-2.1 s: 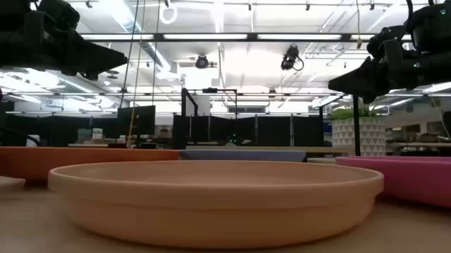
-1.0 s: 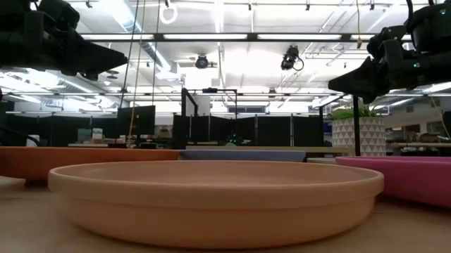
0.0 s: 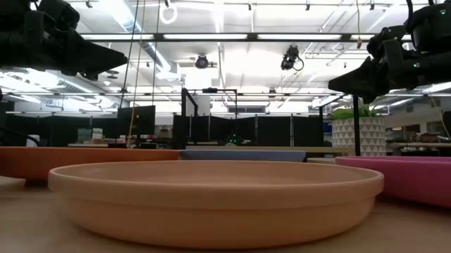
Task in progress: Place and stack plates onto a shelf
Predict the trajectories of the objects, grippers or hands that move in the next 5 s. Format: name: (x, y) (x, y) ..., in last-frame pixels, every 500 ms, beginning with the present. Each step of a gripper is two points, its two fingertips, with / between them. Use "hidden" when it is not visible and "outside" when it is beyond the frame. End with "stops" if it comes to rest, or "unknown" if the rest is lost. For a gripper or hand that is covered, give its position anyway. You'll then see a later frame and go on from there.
blue plate: (242, 160) (242, 160) (242, 160) (242, 160) (242, 160) (244, 160) (252, 149) (265, 119) (294, 129) (303, 135) (304, 138)
beige plate: (359, 167) (359, 167) (359, 167) (359, 167) (359, 167) (360, 167) (365, 167) (371, 167) stops
robot's left gripper: (127, 61)/(124, 58) (128, 56)/(124, 51) (116, 11)/(109, 4) (118, 14)/(111, 6) (130, 1)/outside (139, 20)/(137, 14) (143, 28)/(142, 23) (143, 28)/(142, 24) (153, 34)/(153, 30) (160, 41)/(160, 38) (160, 40)/(160, 37)
robot's right gripper: (328, 84)/(328, 86) (327, 77)/(327, 80) (322, 73)/(321, 77) (309, 106)/(306, 107) (304, 124)/(284, 121) (298, 171)/(283, 164) (285, 157)/(285, 157) (293, 108)/(293, 108) (308, 127)/(307, 127) (309, 135)/(309, 135) (306, 122)/(304, 121)

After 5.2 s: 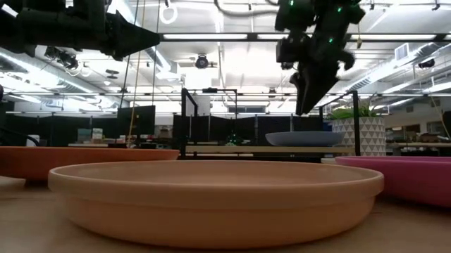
red-orange plate: (82, 164) (82, 164) (82, 164) (82, 164) (77, 164) (76, 164) (101, 144) (166, 123) (240, 106) (274, 106) (287, 118)
robot's left gripper: (160, 40)/(160, 37) (160, 38)/(160, 34) (161, 44)/(162, 41) (153, 74)/(153, 70) (139, 47)/(136, 40) (140, 42)/(137, 36) stops
robot's right gripper: (305, 112)/(299, 114) (324, 128)/(314, 128) (278, 121)/(265, 121) (204, 136)/(189, 126) (184, 158)/(170, 145) (177, 160)/(165, 150) (173, 155)/(172, 154) (219, 133)/(219, 133) (282, 100)/(281, 100) (300, 109)/(300, 109) (310, 113)/(308, 113)

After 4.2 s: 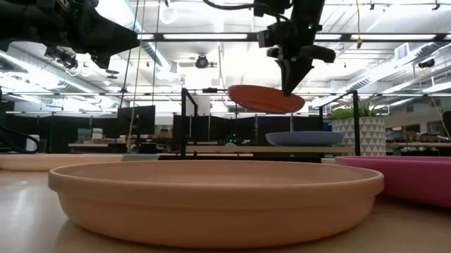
red-orange plate: (266, 99) (279, 111) (293, 123) (303, 133) stops
beige plate: (371, 167) (371, 167) (371, 167) (371, 167) (371, 167) (371, 167) (371, 167) (362, 167) (352, 167) (309, 157) (245, 114)
robot's right gripper: (286, 95)/(286, 95) (303, 114)/(303, 114) (307, 108)/(303, 108) (261, 89)/(254, 94) (326, 121)/(316, 125) (344, 147)/(340, 149) (343, 157)/(340, 159) (345, 162)/(342, 162) (348, 167)/(347, 168) (334, 154)/(334, 154) (284, 114)/(284, 114)

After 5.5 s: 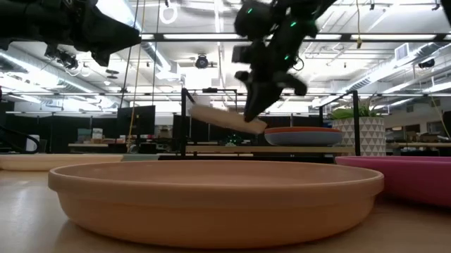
beige plate: (228, 119) (226, 127) (223, 136) (222, 141) stops
peach plate: (59, 162) (59, 162) (59, 162) (59, 162) (59, 162) (59, 162) (100, 137) (204, 77) (223, 115) (225, 133) (223, 138)
robot's left gripper: (141, 39)/(139, 33) (141, 43)/(138, 38) (136, 60)/(134, 54) (127, 113)/(128, 109) (109, 140)/(113, 141) (91, 166)/(96, 170) (99, 143)/(99, 143) (194, 57)/(193, 56) (224, 108)/(224, 108) (222, 112)/(223, 113) (175, 118)/(169, 115)
robot's right gripper: (246, 121)/(246, 121) (237, 137)/(237, 137) (240, 116)/(238, 114) (261, 119)/(258, 118) (272, 112)/(269, 111) (275, 114)/(271, 113) (273, 113)/(270, 112) (288, 102)/(285, 102) (294, 86)/(292, 86) (298, 93)/(295, 92) (302, 100)/(299, 99)

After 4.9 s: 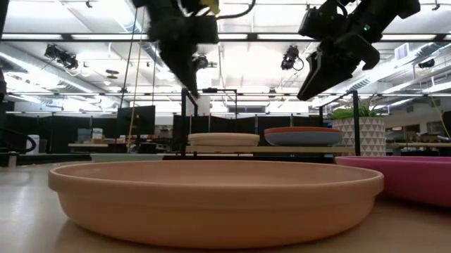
pale green plate: (127, 159) (127, 159) (127, 159) (127, 159) (121, 154) (111, 136) (126, 121) (166, 122) (205, 124) (228, 126) (226, 131)
robot's left gripper: (196, 100)/(192, 97) (120, 152)/(115, 153) (130, 136)/(130, 137) (129, 147)/(130, 150) (121, 162)/(121, 163) (119, 123)/(119, 123) (115, 92)/(115, 91) (220, 55)/(220, 54) (242, 92)/(243, 92) (232, 107)/(233, 108) (148, 106)/(131, 92)
robot's right gripper: (302, 99)/(299, 99) (298, 97)/(296, 97) (295, 94)/(293, 94) (295, 93)/(292, 93) (295, 93)/(292, 93) (296, 94)/(293, 94) (295, 93)/(292, 93) (303, 81)/(300, 81) (309, 76)/(307, 77) (313, 73)/(311, 74) (314, 80)/(311, 81)

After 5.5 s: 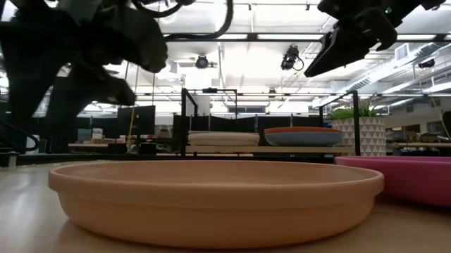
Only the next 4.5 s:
dark green plate: hidden hidden hidden hidden hidden (187, 71) (189, 69) (194, 65) (205, 62) (213, 58)
robot's left gripper: (46, 138)/(18, 126) (10, 143)/outside (8, 162)/outside outside (65, 103)/(65, 103) (158, 102)/(158, 102) (180, 97)/(180, 97) (181, 97)/(181, 96) (187, 94)/(187, 94) (201, 91)/(202, 87)
robot's right gripper: (308, 75)/(306, 75) (293, 62)/(290, 62) (290, 64)/(287, 65) (291, 64)/(287, 64) (291, 64)/(288, 65) (287, 88)/(281, 83) (261, 76)/(255, 51) (250, 63)/(243, 38) (245, 70)/(239, 55) (250, 78)/(247, 71)

